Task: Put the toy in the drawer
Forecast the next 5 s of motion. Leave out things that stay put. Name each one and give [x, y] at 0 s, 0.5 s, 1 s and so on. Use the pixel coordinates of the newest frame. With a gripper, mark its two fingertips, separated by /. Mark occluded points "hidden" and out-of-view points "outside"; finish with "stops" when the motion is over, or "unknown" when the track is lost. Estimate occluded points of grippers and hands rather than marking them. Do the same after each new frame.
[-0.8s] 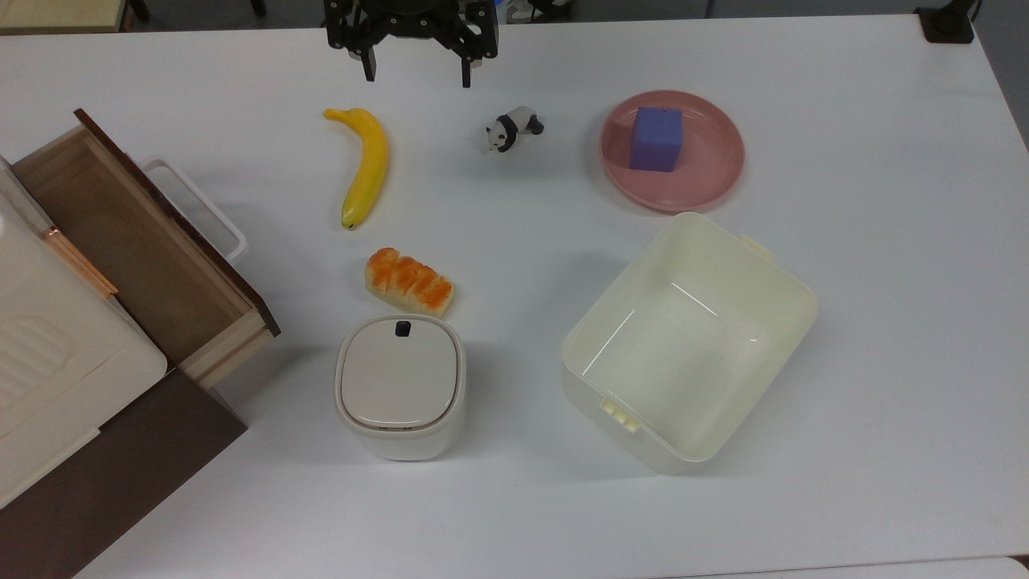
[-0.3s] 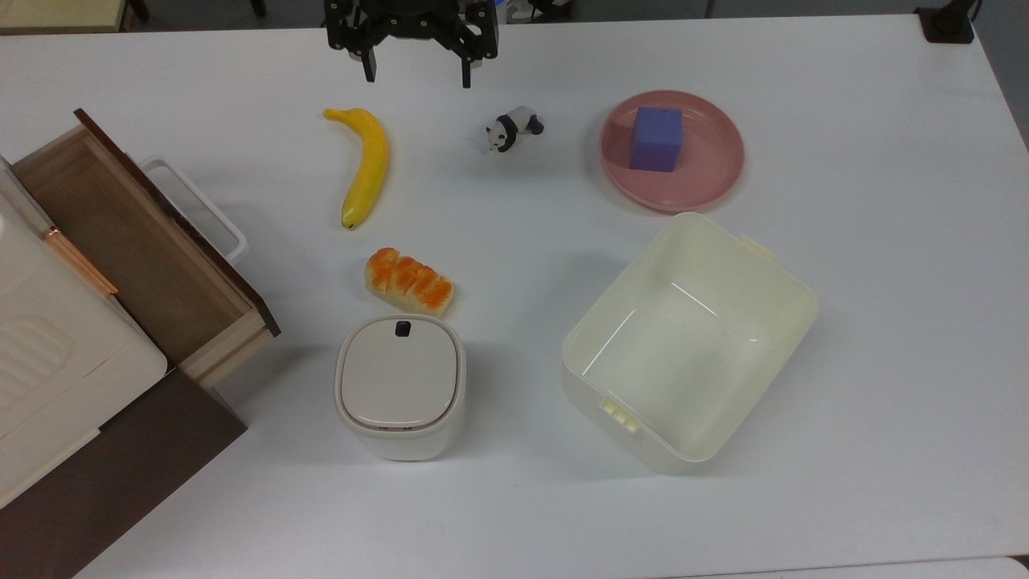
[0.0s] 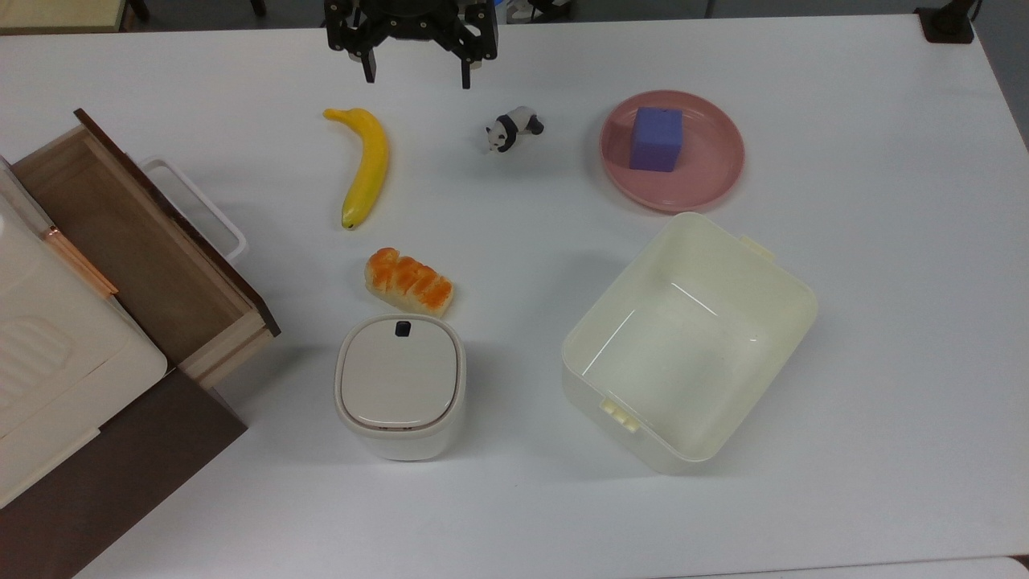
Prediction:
black and white panda toy: [513, 129] [513, 129] [513, 129] hidden hidden [473, 156] [384, 168] [237, 201] [144, 248] [137, 278] [139, 283]
gripper: [376, 76]/[463, 82] [396, 99]/[472, 103] [440, 119]/[506, 131] [472, 117]/[526, 137] [488, 125]/[513, 135] [480, 147]/[508, 154] [384, 153]/[419, 159] [188, 203]/[228, 212] [112, 245]/[153, 254] [97, 238]/[167, 254] [150, 252]/[228, 270]

